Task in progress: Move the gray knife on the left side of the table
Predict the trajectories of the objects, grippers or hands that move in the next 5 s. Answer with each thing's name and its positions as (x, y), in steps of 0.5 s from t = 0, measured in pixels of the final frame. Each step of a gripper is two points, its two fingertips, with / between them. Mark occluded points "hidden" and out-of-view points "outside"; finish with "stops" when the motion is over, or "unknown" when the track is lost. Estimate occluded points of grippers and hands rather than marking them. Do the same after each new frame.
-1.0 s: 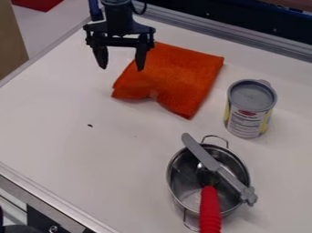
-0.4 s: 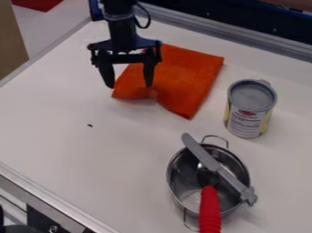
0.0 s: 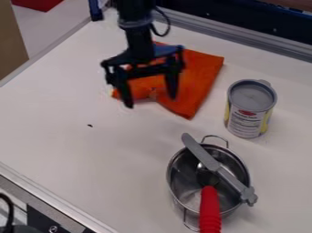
gray knife: (218, 169) (218, 169) (218, 169) (219, 168) (220, 167) (220, 158) (217, 132) (153, 101) (113, 100) (88, 105) (76, 108)
black robot gripper: (130, 108)/(173, 99) (192, 170)/(240, 151) (213, 189)/(252, 161) (220, 193)/(250, 169) (226, 191)/(245, 173) (230, 176)/(238, 169) (226, 149)/(234, 144) (148, 119)/(161, 116) (103, 114)/(116, 117) (74, 117)/(86, 120) (61, 120)/(70, 124)

